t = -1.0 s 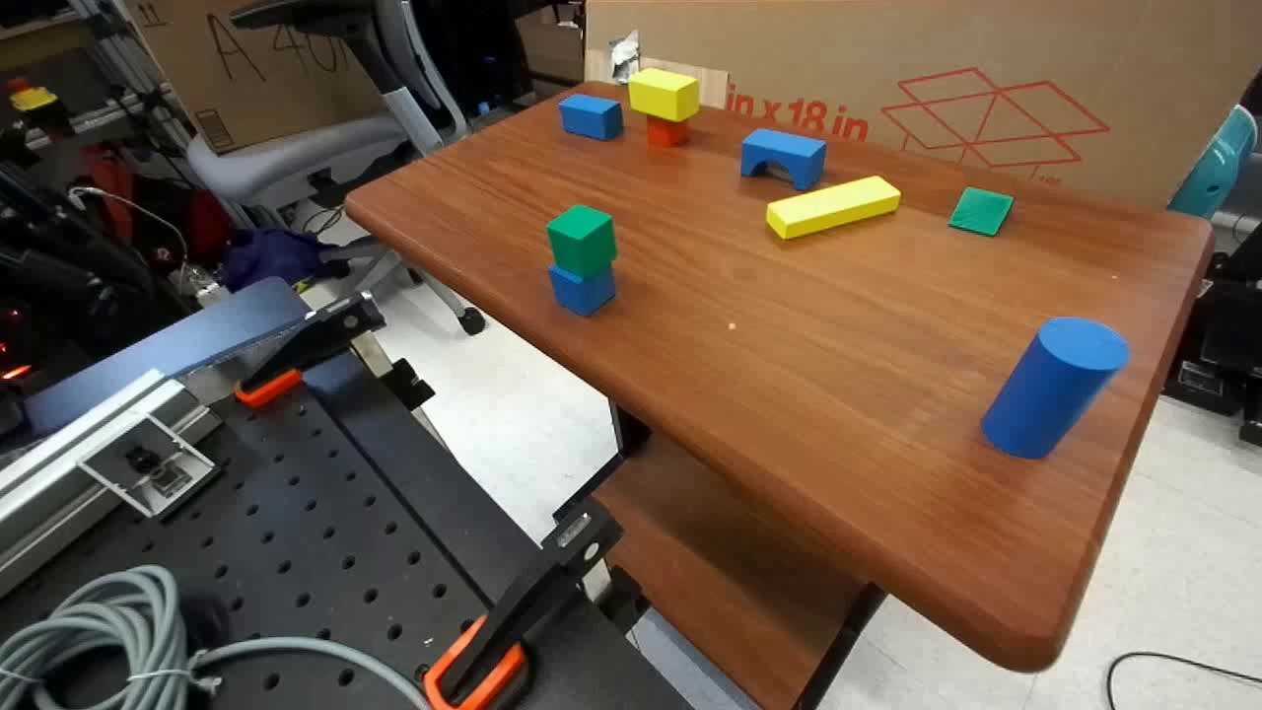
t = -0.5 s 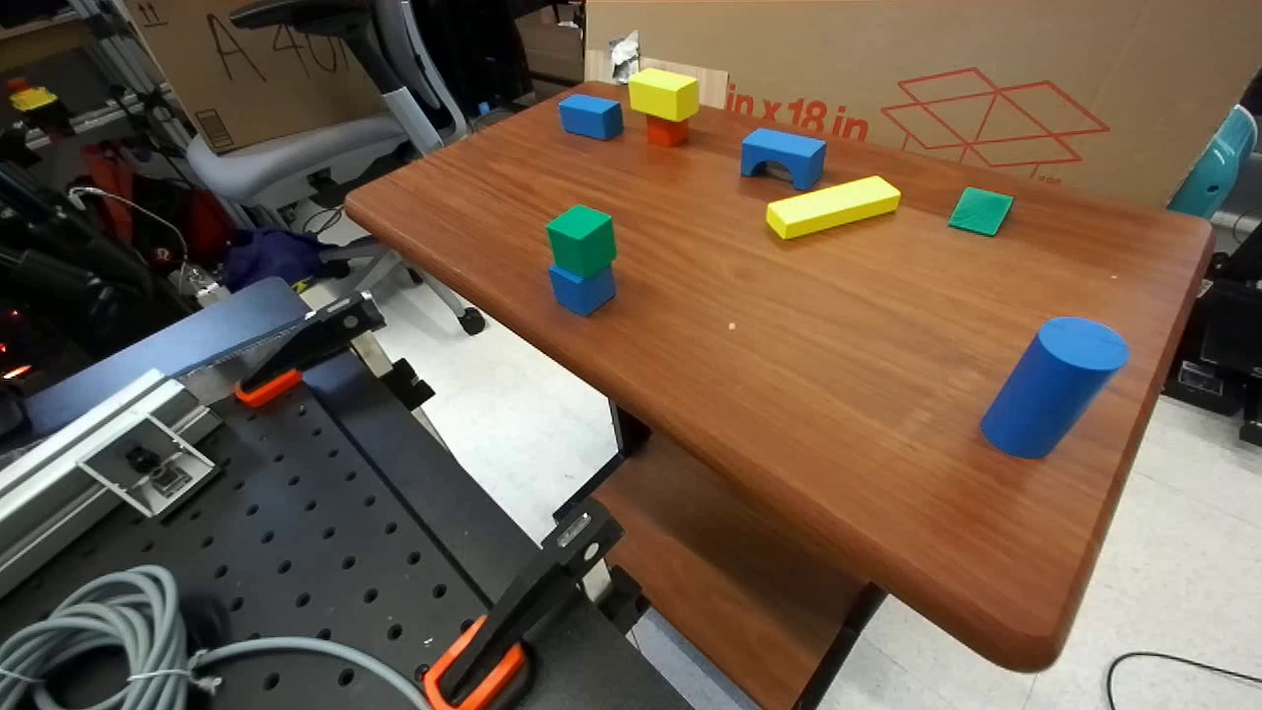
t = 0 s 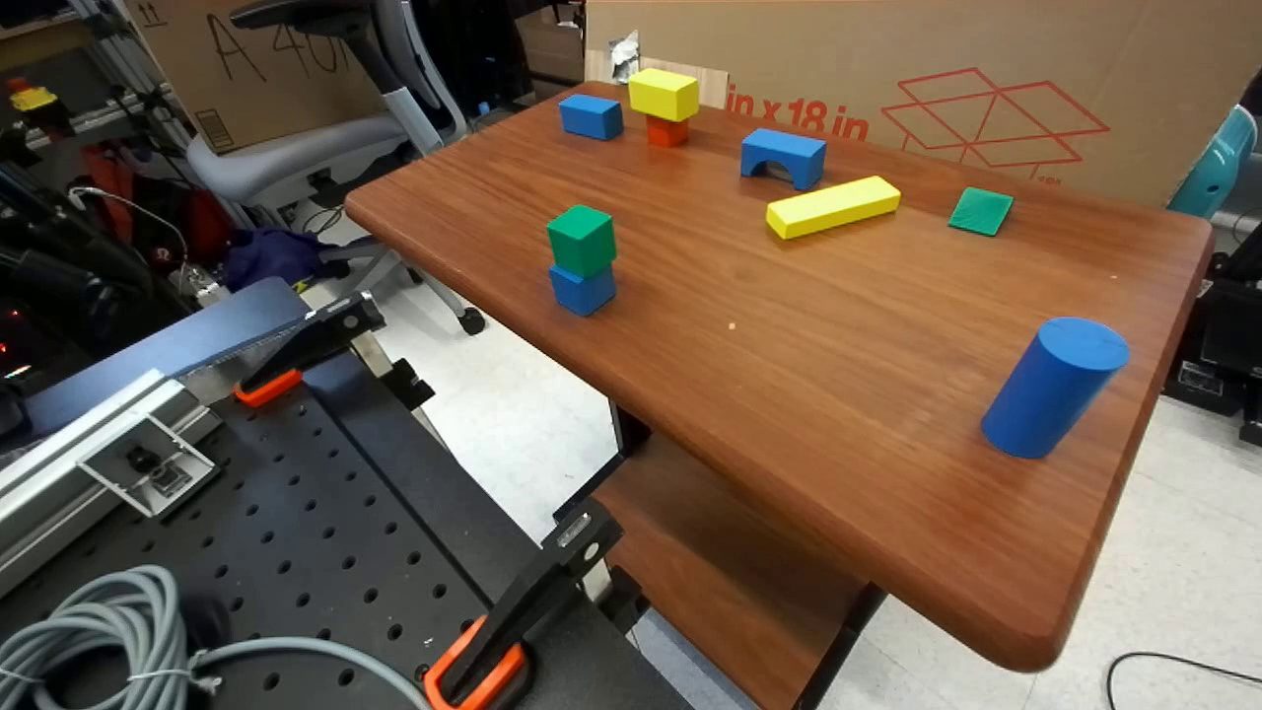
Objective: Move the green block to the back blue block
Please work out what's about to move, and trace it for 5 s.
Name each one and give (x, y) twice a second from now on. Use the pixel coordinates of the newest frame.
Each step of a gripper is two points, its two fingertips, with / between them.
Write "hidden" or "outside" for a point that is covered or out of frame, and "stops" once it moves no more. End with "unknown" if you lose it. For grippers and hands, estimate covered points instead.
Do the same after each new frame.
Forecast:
green cube: (582, 241) (582, 241) (582, 241) (582, 241) (582, 241) (582, 241) (582, 241) (582, 241) (569, 234) (578, 163) (649, 37)
gripper: outside outside (465, 39)/(382, 5) (572, 149)/(463, 115) (611, 191)/(505, 154) (598, 243)/(495, 203) (610, 239)/(508, 205) (626, 253)/(540, 223) (591, 255)/(556, 243) (595, 218)/(562, 204) (681, 45)/(641, 39)

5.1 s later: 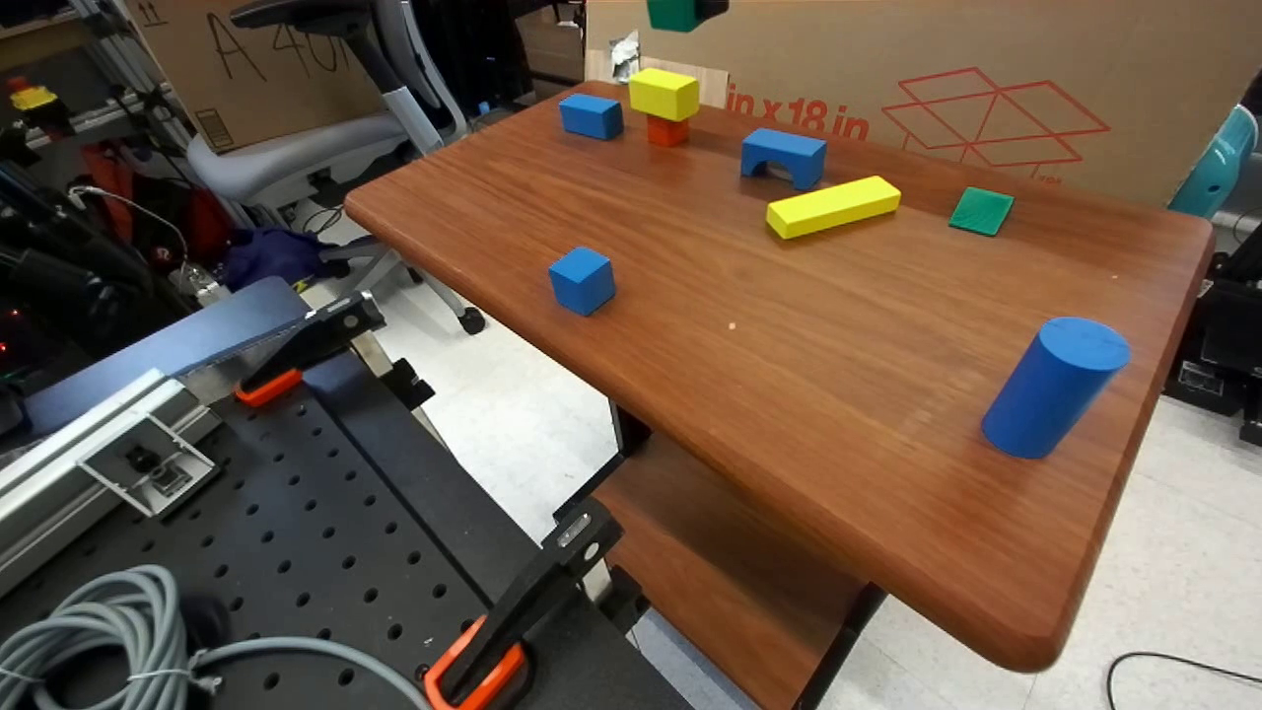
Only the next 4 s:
green cube: (678, 0) (757, 0) (789, 2) (792, 45) (786, 79) (785, 98) (784, 113) (784, 123) (785, 124)
gripper: (714, 15)/(672, 11) outside (824, 21)/(782, 17) (823, 68)/(783, 62) (810, 105)/(772, 98) (809, 119)/(772, 112) (809, 135)/(773, 127) (815, 143)/(763, 131) (862, 78)/(758, 63)

